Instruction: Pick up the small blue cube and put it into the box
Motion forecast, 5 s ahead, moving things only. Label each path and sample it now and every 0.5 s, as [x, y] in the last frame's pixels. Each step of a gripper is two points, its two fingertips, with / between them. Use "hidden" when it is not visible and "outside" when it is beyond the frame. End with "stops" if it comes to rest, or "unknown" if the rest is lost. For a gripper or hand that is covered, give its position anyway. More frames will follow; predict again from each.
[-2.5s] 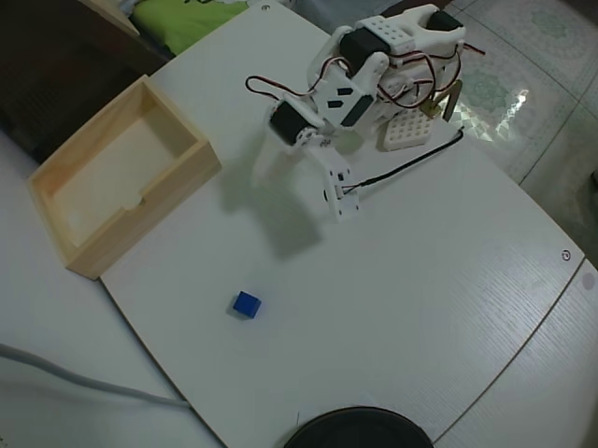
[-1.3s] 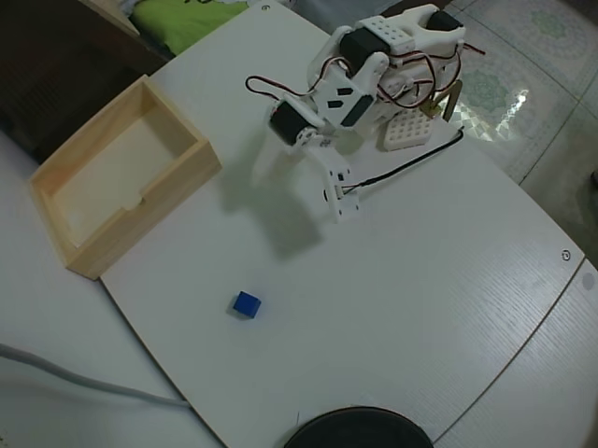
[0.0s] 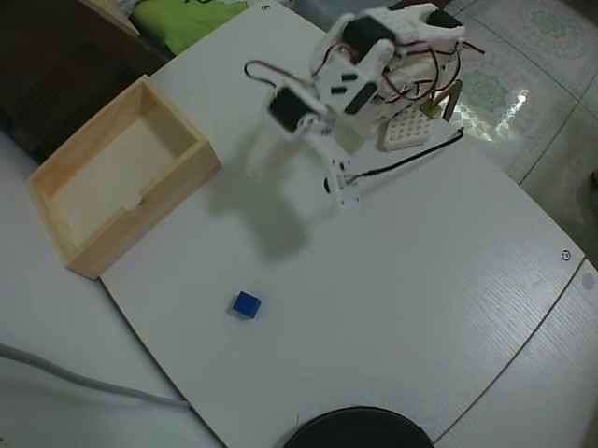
white robot gripper: [248, 175]/[256, 178] [219, 156]/[230, 167] [190, 138]/[204, 156] [216, 257]/[225, 264] [240, 308]/[249, 297] [238, 324]/[252, 302] [243, 327]/[258, 295] [242, 333]/[260, 295] [238, 330]/[257, 296] [227, 313]/[247, 291] [229, 303]/[244, 288]

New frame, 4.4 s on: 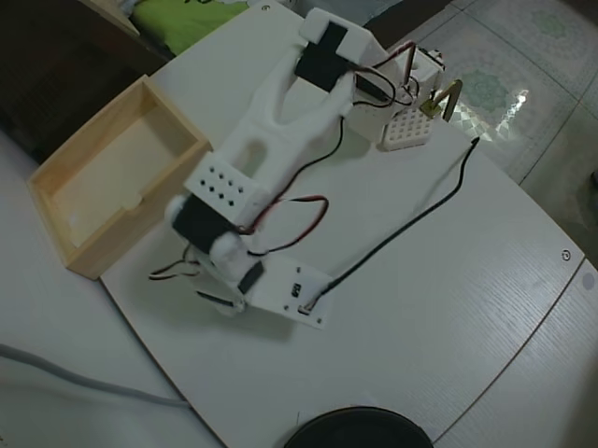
small blue cube: hidden hidden hidden hidden [192, 265] [123, 185] [109, 125] [118, 134] [126, 144] [135, 153] [135, 153]
white robot gripper: [227, 315]/[248, 291] [228, 305]/[244, 289] [229, 301]/[243, 287] [211, 290]/[226, 277] [181, 273]/[199, 259] [111, 190]/[133, 180] [95, 128]/[120, 122] [82, 114]/[116, 111] [68, 100]/[112, 100] [54, 86]/[108, 90] [75, 81]/[118, 75]

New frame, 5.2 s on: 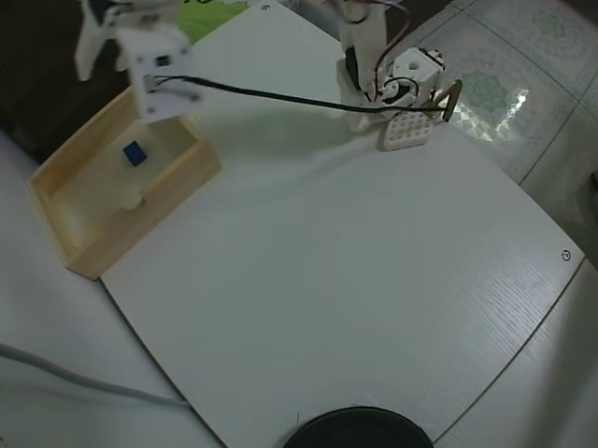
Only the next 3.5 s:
white robot gripper: [83, 79]/[122, 69] [141, 100]/[173, 97] [200, 121]/[224, 125] [235, 147]/[255, 153] [237, 179]/[256, 181] [263, 182]/[268, 186] stops

